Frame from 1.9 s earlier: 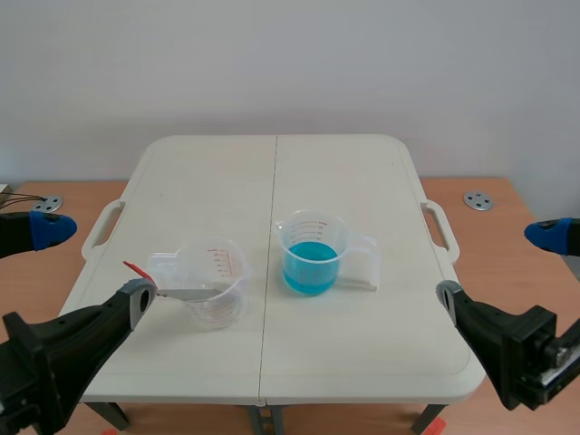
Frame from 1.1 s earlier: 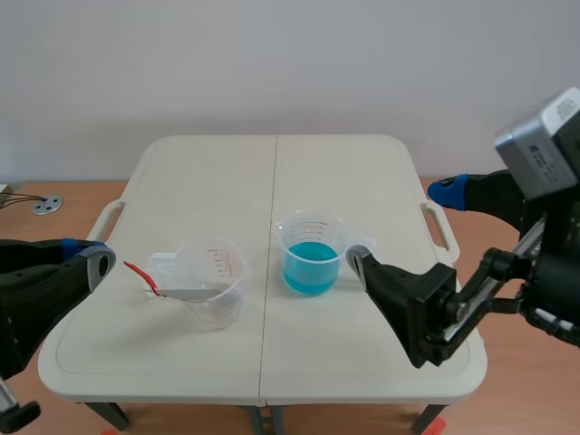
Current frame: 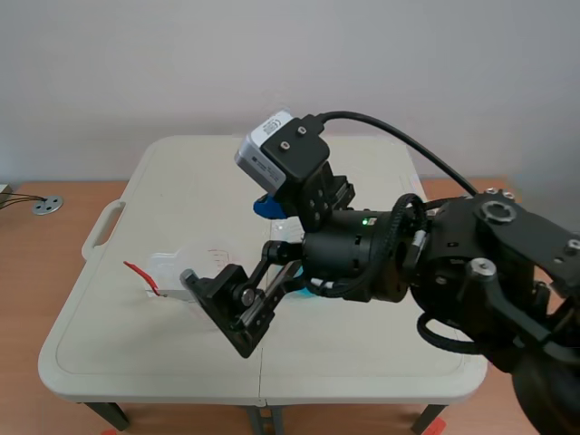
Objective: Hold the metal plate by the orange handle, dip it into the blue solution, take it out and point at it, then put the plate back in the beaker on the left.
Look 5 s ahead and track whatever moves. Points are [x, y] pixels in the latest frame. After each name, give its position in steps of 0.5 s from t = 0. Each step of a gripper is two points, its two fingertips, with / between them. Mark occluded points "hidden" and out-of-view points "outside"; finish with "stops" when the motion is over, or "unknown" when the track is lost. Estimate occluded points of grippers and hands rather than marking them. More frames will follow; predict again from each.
metal plate with orange handle: [184, 293] [184, 293] [184, 293] [184, 293] [184, 292] [186, 286] [188, 278] [201, 266] [206, 253] [200, 235] [195, 213]
robot's right gripper: [191, 277]/[257, 213] [138, 309]/[202, 238] [109, 304]/[177, 236] [108, 292]/[178, 226] [131, 280]/[182, 235] [151, 262]/[164, 251] [163, 237]/[165, 236] [194, 203]/[196, 202] [186, 203]/[188, 202] [174, 180]/[176, 179] [159, 149]/[161, 148]

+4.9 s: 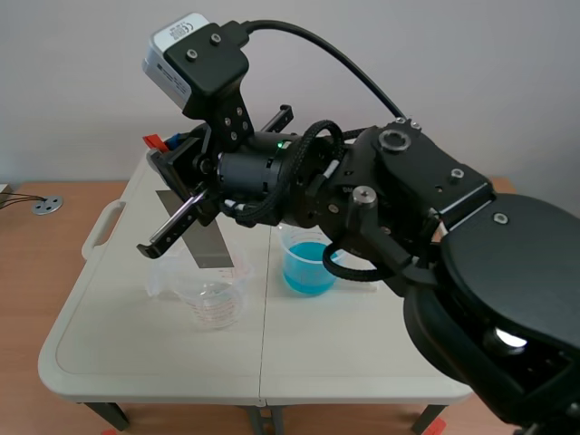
metal plate with orange handle: [193, 221] [205, 183] [241, 140] [300, 111] [323, 110] [331, 117] [331, 123] stops
robot's left gripper: outside outside outside outside outside [15, 199]/[15, 199] [127, 184]/[127, 184] [212, 186]/[212, 186] [268, 185]/[268, 185] [277, 187]/[277, 187] [277, 187]/[277, 187]
robot's right gripper: [160, 157]/[162, 156] [173, 103]/[175, 102] [211, 40]/[213, 39] [283, 4]/[285, 3] [323, 2]/[325, 1] [326, 27]/[328, 26] stops

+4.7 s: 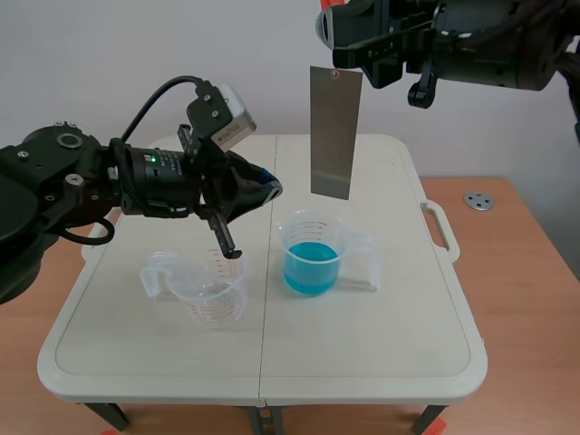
metal plate with orange handle: [333, 123] [333, 123] [333, 123] [333, 123] [333, 123] [330, 135] [320, 156] [313, 188] [324, 216] [318, 229] [319, 230]
robot's left gripper: [277, 187]/[277, 187] [277, 187]/[277, 187] [233, 205]/[233, 205] [57, 233]/[57, 233] outside outside outside outside outside outside outside
robot's right gripper: [326, 25]/[328, 25] [326, 25]/[328, 25] [326, 25]/[328, 25] [326, 25]/[328, 25] [326, 24]/[328, 24] [323, 37]/[325, 37] [315, 75]/[317, 74] [310, 113]/[312, 112] [318, 151]/[320, 151] [314, 171]/[315, 170] [314, 173]/[316, 172]

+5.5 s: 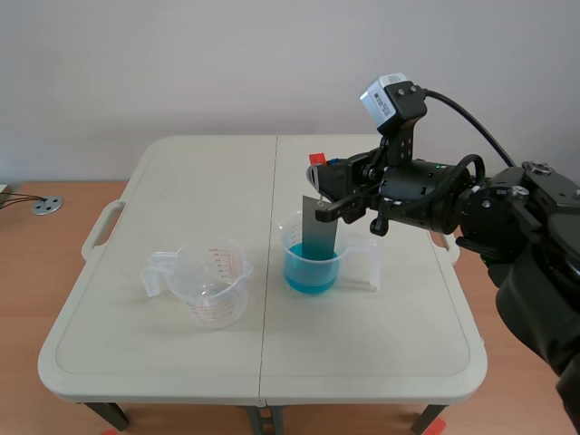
metal plate with orange handle: [319, 230] [319, 230] [319, 230] [318, 218] [316, 203] [315, 188] [311, 162] [307, 136] [311, 121] stops
robot's left gripper: outside outside outside outside outside outside outside outside [47, 286]/[47, 286] [119, 193]/[119, 193] [215, 185]/[215, 185]
robot's right gripper: [314, 173]/[316, 172] [314, 173]/[316, 172] [314, 173]/[316, 172] [314, 172]/[316, 172] [314, 172]/[316, 172] [308, 128]/[309, 127] [309, 86]/[310, 86] [299, 44]/[301, 44] [303, 12]/[305, 11] [302, 17]/[304, 17] [302, 19]/[304, 19]

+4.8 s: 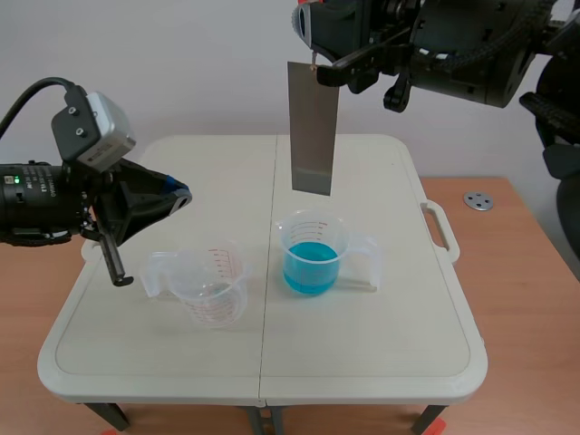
metal plate with orange handle: [313, 121] [313, 121] [314, 121] [314, 122] [314, 125] [310, 125] [295, 127] [261, 124] [179, 138] [160, 138] [163, 176]
robot's left gripper: [184, 196]/[184, 196] [243, 190]/[243, 190] [259, 194]/[259, 194] [259, 194]/[259, 194] [252, 192]/[252, 192] [115, 232]/[115, 232] outside outside outside outside outside
robot's right gripper: [302, 18]/[304, 18] [302, 20]/[304, 19] [302, 20]/[304, 19] [302, 20]/[304, 19] [302, 24]/[304, 24] [302, 25]/[304, 24] [296, 27]/[298, 26] [233, 19]/[235, 18] [135, 20]/[137, 19] [107, 17]/[110, 16] [117, 78]/[120, 77]

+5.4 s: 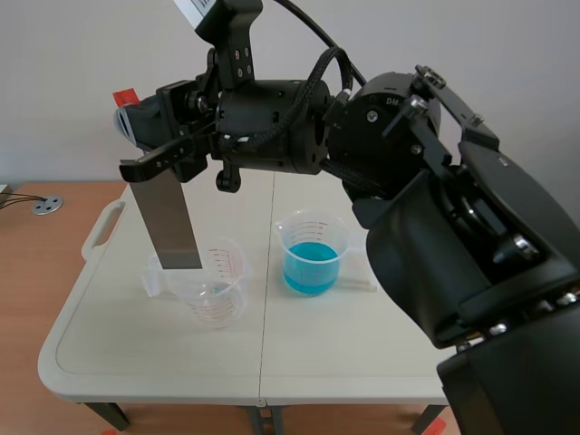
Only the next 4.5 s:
metal plate with orange handle: [165, 206] [175, 221] [181, 240] [188, 258] [194, 270] [217, 261] [232, 257] stops
robot's left gripper: outside outside outside outside outside outside outside [6, 398]/outside outside/[81, 307] [14, 171]/[97, 224]
robot's right gripper: [125, 118]/[127, 117] [137, 140]/[139, 140] [159, 189]/[161, 188] [166, 207]/[167, 206] [157, 208]/[188, 197] [185, 164]/[225, 155] [187, 164]/[237, 153] [188, 136]/[254, 124] [287, 131]/[350, 111] [360, 234]/[420, 200]

